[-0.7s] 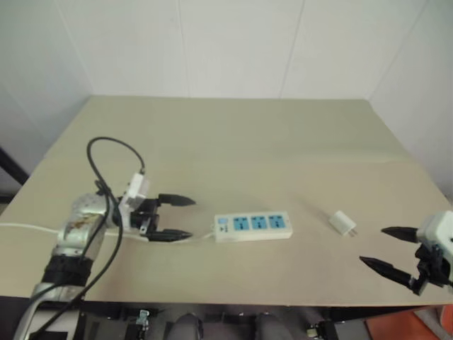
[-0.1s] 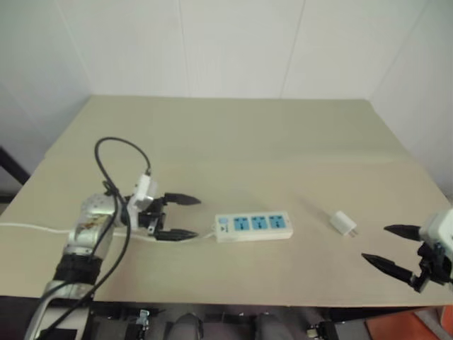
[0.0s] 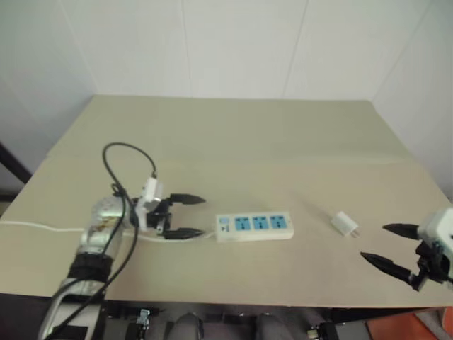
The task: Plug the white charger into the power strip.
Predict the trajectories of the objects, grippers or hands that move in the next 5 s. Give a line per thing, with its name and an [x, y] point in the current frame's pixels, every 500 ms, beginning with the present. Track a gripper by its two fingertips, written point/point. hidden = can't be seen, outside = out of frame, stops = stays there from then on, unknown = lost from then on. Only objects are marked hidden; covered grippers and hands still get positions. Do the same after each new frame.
white charger: [343, 223] [343, 223] [343, 223] [343, 223] [343, 223] [343, 223] [343, 223] [344, 223] [345, 223] [346, 223] [331, 205]
left gripper: [206, 200]/[205, 232] [217, 205]/[216, 235] [228, 209]/[228, 238] [233, 211]/[234, 239] [231, 210]/[234, 236] stops
right gripper: [382, 227]/[360, 253] [380, 224]/[357, 250] [377, 222]/[353, 248] [376, 219]/[351, 245] [373, 217]/[348, 242] [354, 214]/[338, 231] [335, 210]/[328, 220] [328, 209]/[324, 217] [332, 209]/[327, 220] [336, 208]/[329, 222] [326, 191]/[315, 205]

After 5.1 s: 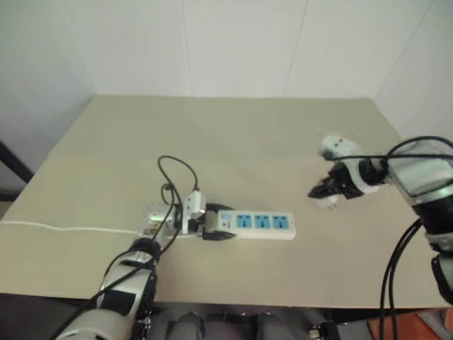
white charger: [323, 196] [256, 188] [241, 206] [242, 207] [239, 209] [239, 211] [239, 212] stops
left gripper: [234, 209]/[236, 235] [233, 210]/[236, 235] [230, 210]/[233, 236] [229, 211]/[232, 236] [229, 211]/[231, 237] [229, 211]/[232, 237] [229, 212]/[232, 237] [228, 212]/[232, 238] [227, 213]/[231, 238] [217, 214]/[219, 240] [193, 214]/[192, 243]
right gripper: [320, 183]/[307, 196] [252, 174]/[245, 184] [237, 193]/[231, 204] [237, 195]/[232, 206] [234, 197]/[229, 208] [233, 200]/[229, 212] [233, 202]/[229, 213] [233, 203]/[230, 215] [234, 204]/[230, 217] [253, 201]/[248, 223] [295, 201]/[289, 228]

